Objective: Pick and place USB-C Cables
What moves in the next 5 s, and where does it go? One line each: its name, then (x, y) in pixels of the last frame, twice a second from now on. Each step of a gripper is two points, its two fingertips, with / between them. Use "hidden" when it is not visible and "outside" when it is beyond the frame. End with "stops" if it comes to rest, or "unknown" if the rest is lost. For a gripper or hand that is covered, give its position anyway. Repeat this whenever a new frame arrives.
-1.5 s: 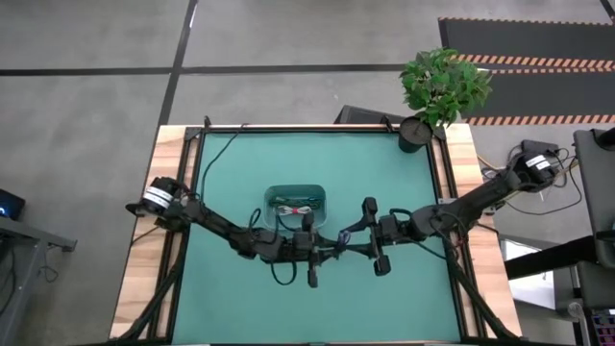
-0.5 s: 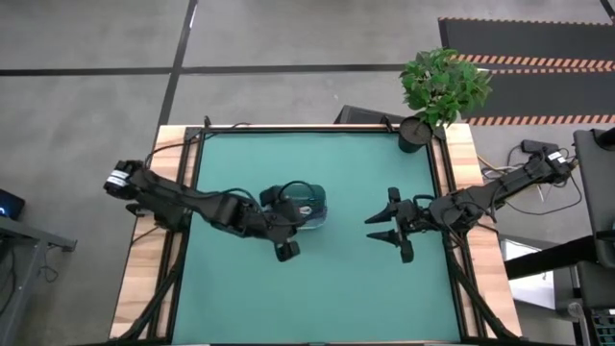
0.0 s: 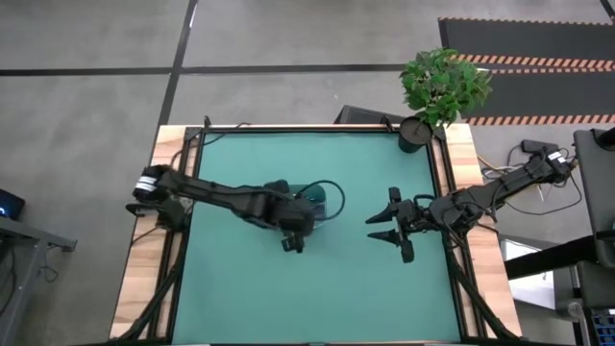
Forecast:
left gripper: (300, 211)/(301, 215) (298, 211)/(298, 215) (295, 211)/(296, 215) (293, 212)/(293, 216) (292, 215)/(292, 219) (292, 217)/(292, 221) (292, 217)/(292, 221) (292, 217)/(292, 222) (292, 214)/(292, 224) (293, 219)/(292, 230) (289, 235)/(288, 246)

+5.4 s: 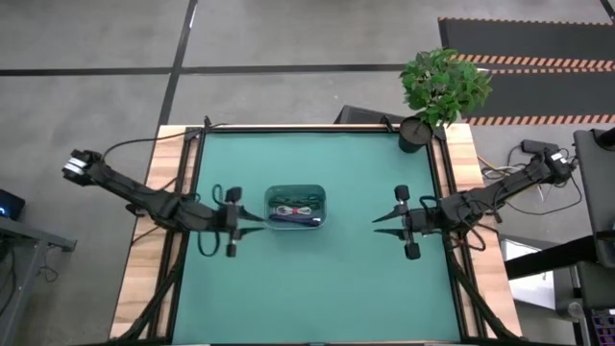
left gripper: (265, 220)/(265, 229) (253, 210)/(253, 211) (245, 206)/(245, 208) (244, 207)/(244, 209) (244, 206)/(244, 208) (244, 205)/(244, 207) (245, 206)/(245, 208) (246, 207)/(246, 209) stops
right gripper: (372, 222)/(374, 231) (389, 214)/(389, 220) (406, 206)/(406, 210) (402, 210)/(402, 213) (403, 205)/(403, 209) (400, 192)/(399, 196) stops

